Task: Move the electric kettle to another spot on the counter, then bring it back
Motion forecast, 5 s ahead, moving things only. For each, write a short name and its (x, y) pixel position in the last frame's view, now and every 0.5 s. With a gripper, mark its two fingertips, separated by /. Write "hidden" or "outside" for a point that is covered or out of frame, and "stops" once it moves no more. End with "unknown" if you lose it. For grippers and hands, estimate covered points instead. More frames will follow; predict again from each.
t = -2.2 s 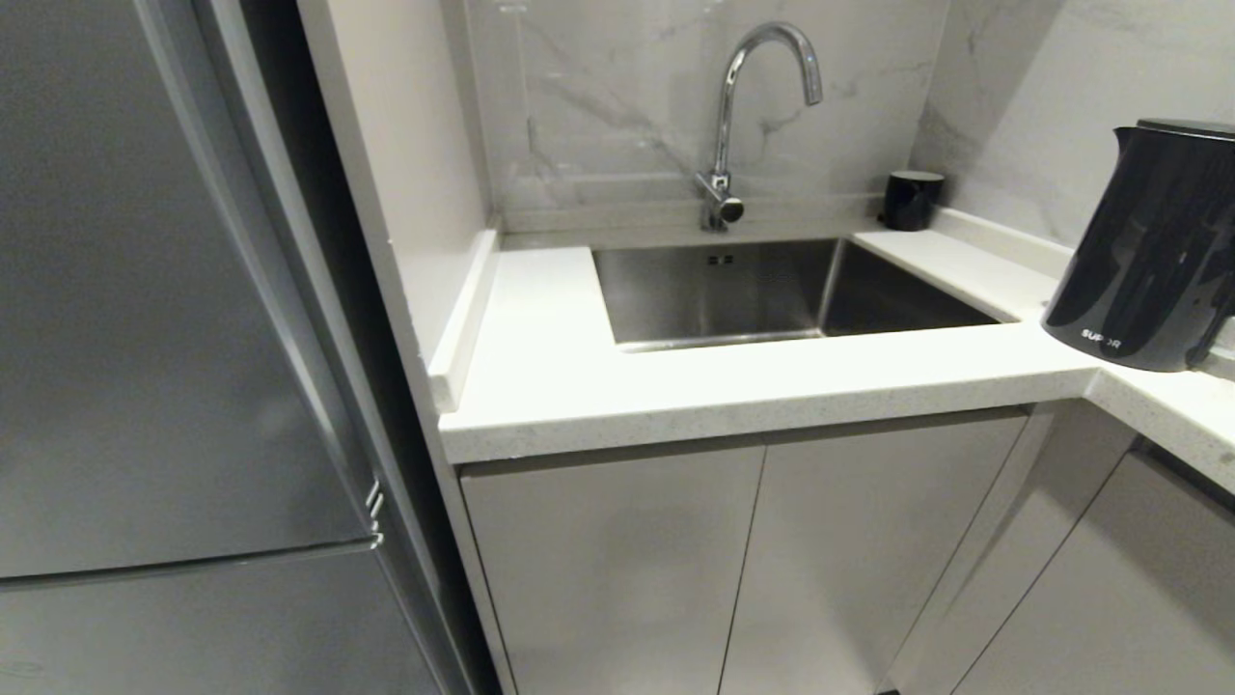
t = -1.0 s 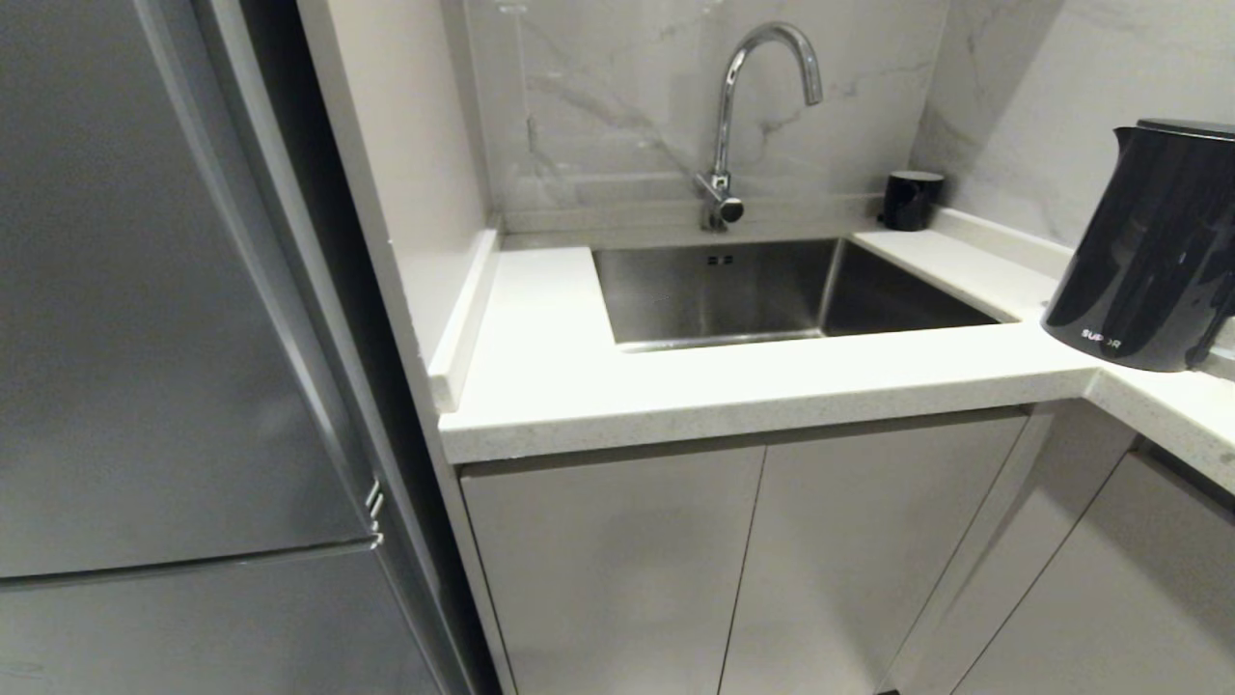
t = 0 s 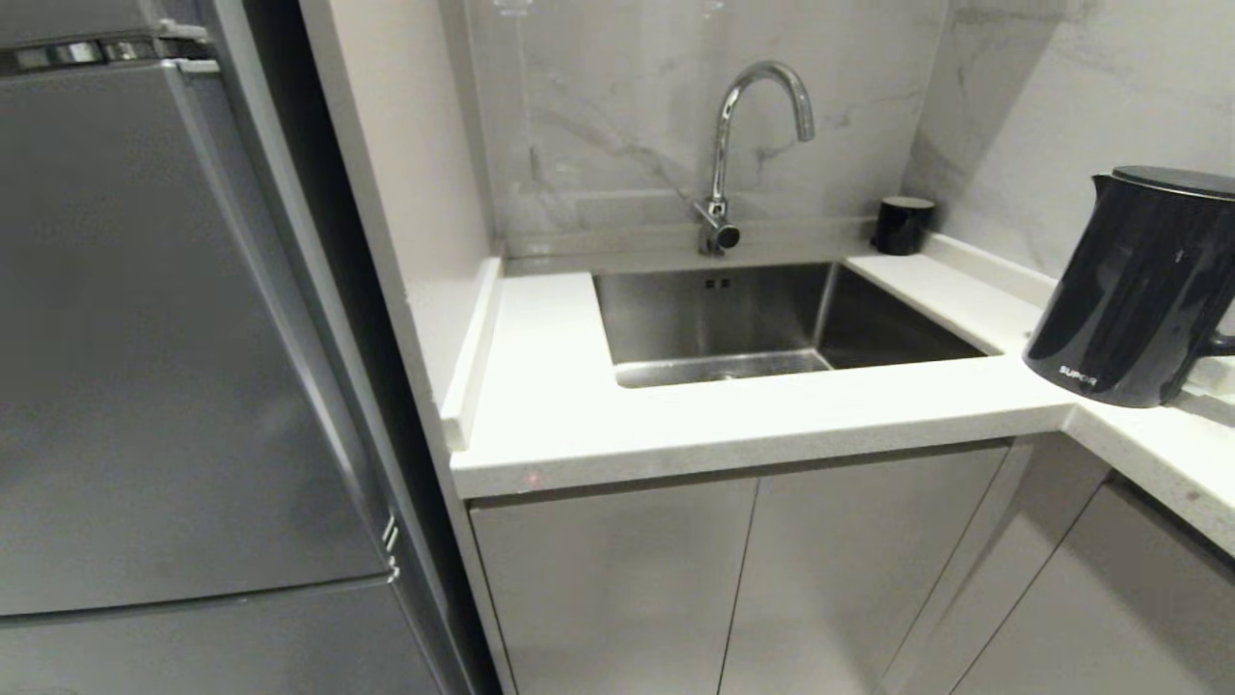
black electric kettle: (1142, 288) (1119, 344) (1096, 400) (1088, 416) (1081, 433) (1077, 442) (1077, 442) (1076, 442) (1030, 430) (817, 386) (640, 379)

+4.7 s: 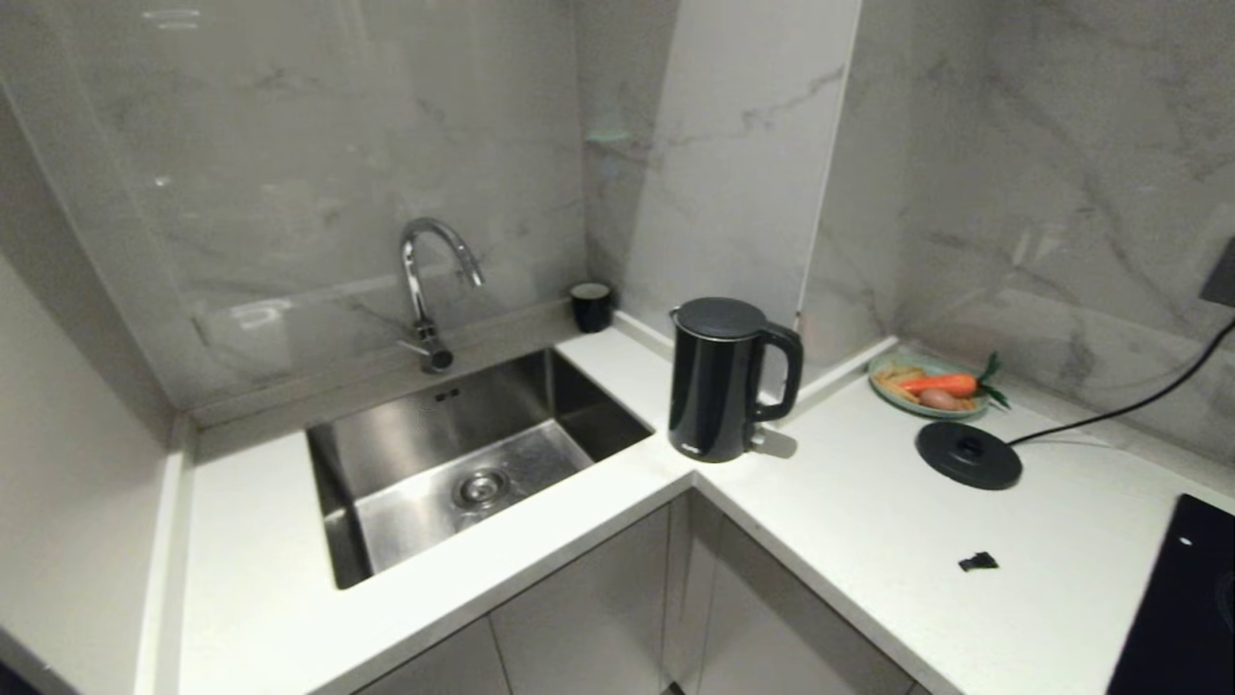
black electric kettle: (729, 378) (579, 390) (446, 412) (314, 434) (272, 455) (253, 476) stops
robot's left gripper: outside outside outside outside outside outside outside (100, 523)/(105, 524) (358, 422)/(361, 422) (396, 441)/(420, 439) (331, 464)/(397, 453)

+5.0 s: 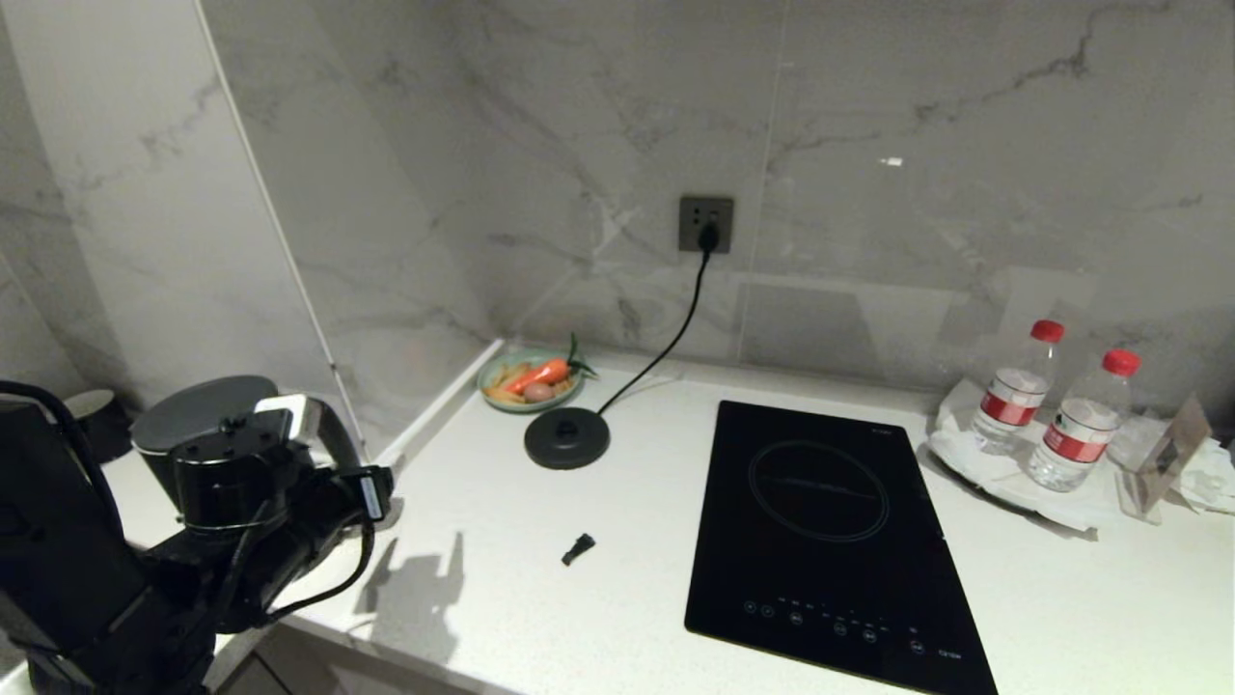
black electric kettle: (249, 481) (249, 481) (249, 481) (249, 481) (249, 481) (249, 481) (251, 478) (254, 475) (242, 470) (214, 457) (207, 457)
robot's left gripper: (331, 464)/(397, 453) (334, 445)/(411, 432) (314, 443)/(398, 427) (313, 416)/(397, 399) (320, 406)/(403, 391) (314, 401)/(396, 384) (333, 399)/(368, 391) (333, 400)/(349, 396) (316, 386)/(333, 382) (294, 362)/(312, 359) (290, 356)/(309, 352)

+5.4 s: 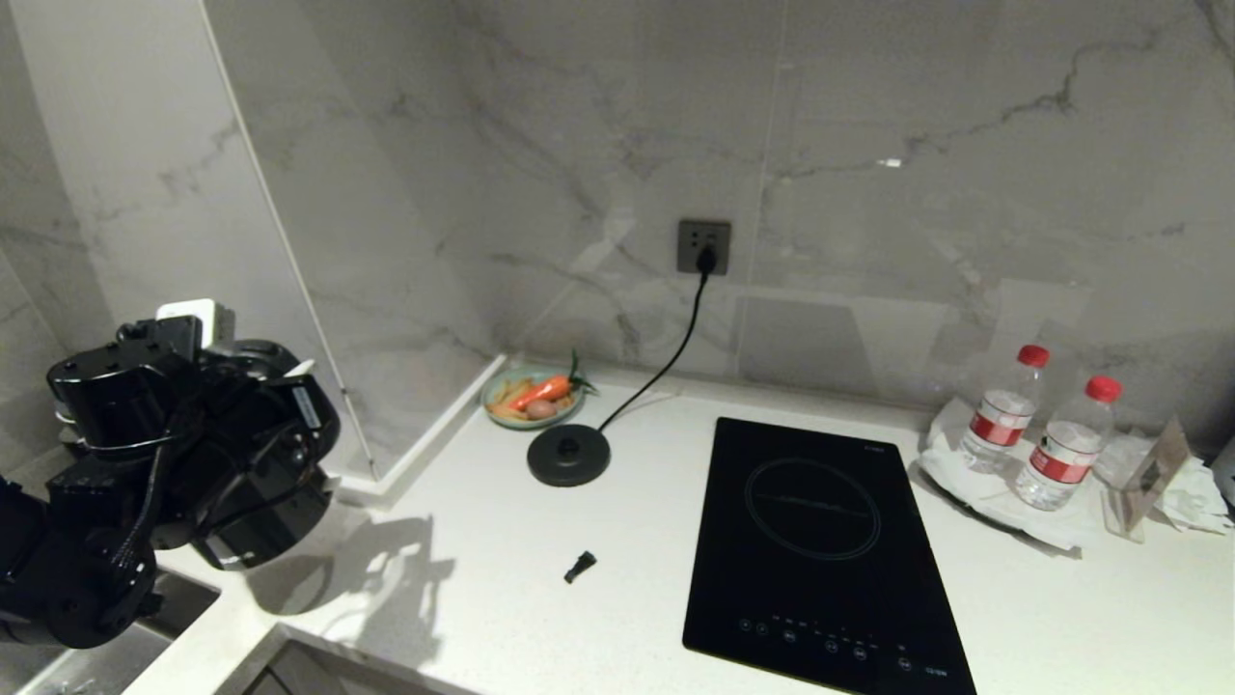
black electric kettle: (206, 459) (221, 492) (257, 504) (320, 508) (349, 471) (386, 431) (447, 381) (510, 357) (549, 362) (565, 361) (562, 363)
robot's left gripper: (287, 365)/(307, 362) (303, 396)/(323, 394) (338, 410)/(359, 410) (408, 424)/(428, 426) (432, 405)/(453, 408) (463, 342)/(485, 344) (526, 294)/(546, 294) (581, 290)/(599, 289) (622, 300)/(639, 300) (638, 303)/(655, 303) (633, 308)/(648, 309)

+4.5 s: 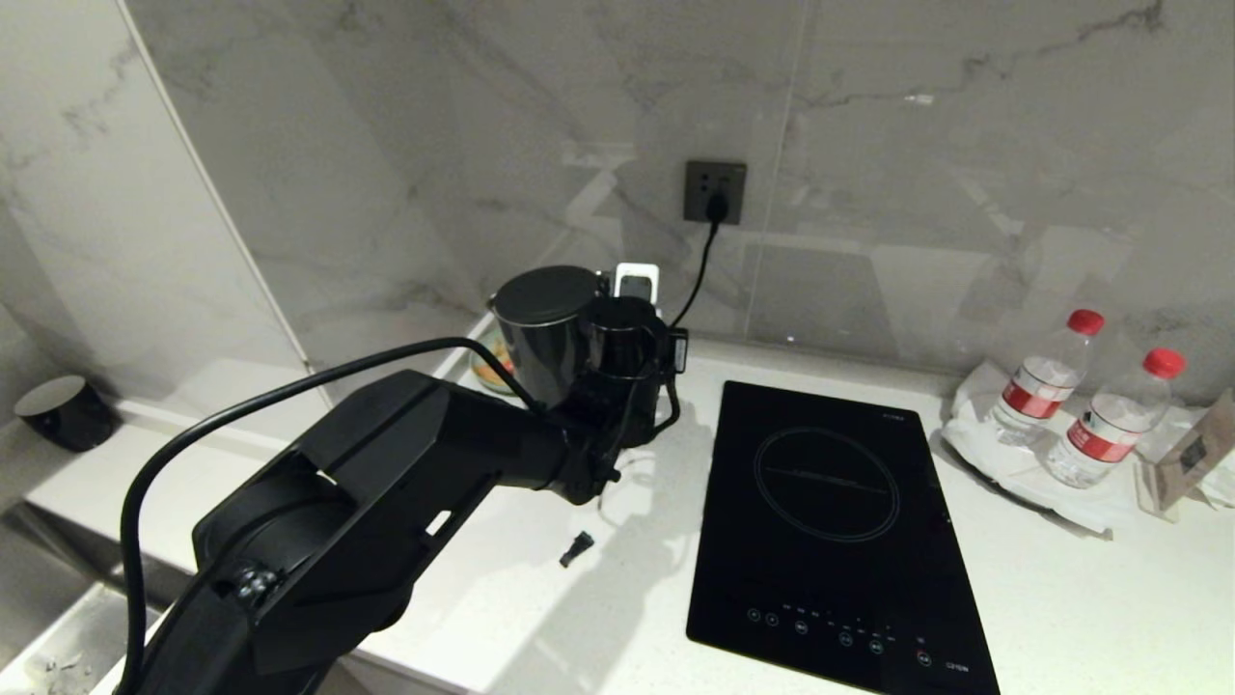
robot's left gripper: (638, 303)/(655, 304) (632, 308)/(647, 309) (633, 310)/(648, 312) (641, 320)/(656, 321) (643, 321)/(659, 323) (633, 321)/(687, 326) (625, 366)/(694, 374) (580, 411)/(663, 425) (507, 435)/(612, 456) (472, 442)/(584, 463) (474, 439)/(586, 460)

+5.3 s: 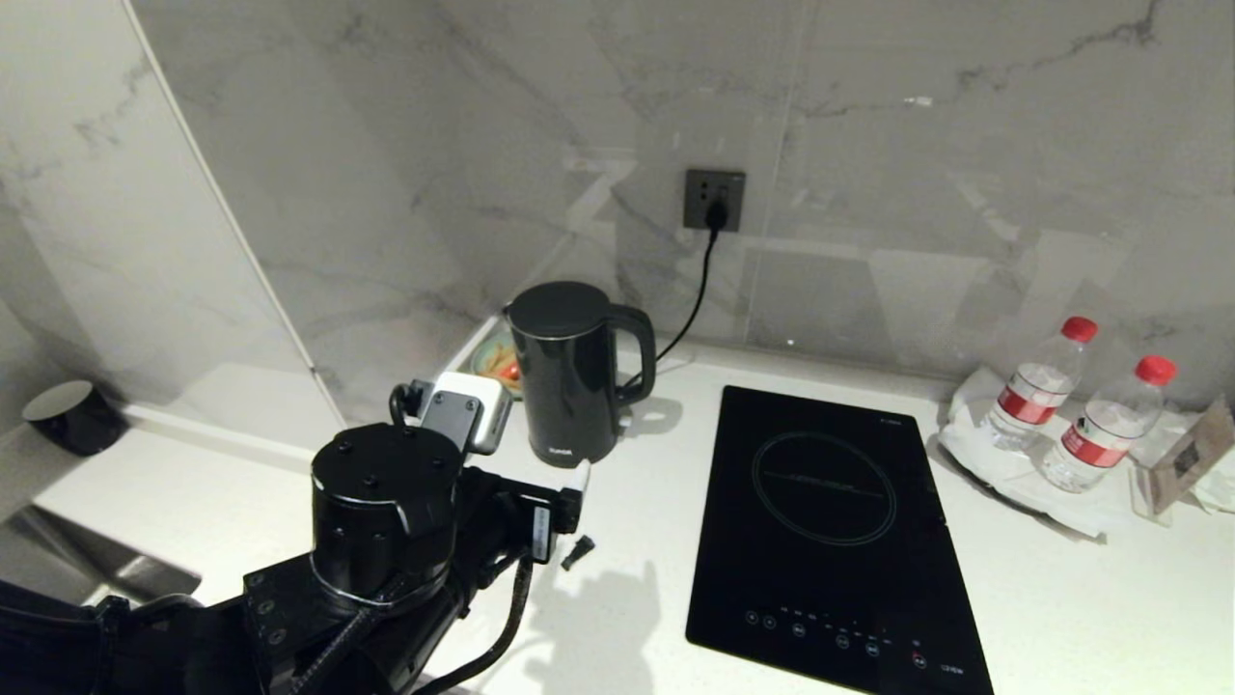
black electric kettle: (575, 373) (575, 381) (573, 407) (573, 407) (573, 407) (572, 401) (568, 385) stops
robot's left gripper: (474, 438)/(586, 459) (474, 439)/(586, 461) (475, 439)/(587, 461) (514, 446)/(628, 467) (589, 499)/(699, 529) (607, 513)/(715, 549) (618, 506)/(726, 540) (649, 477)/(754, 503) (662, 469)/(754, 485) (654, 453)/(740, 465) (634, 429)/(717, 436)

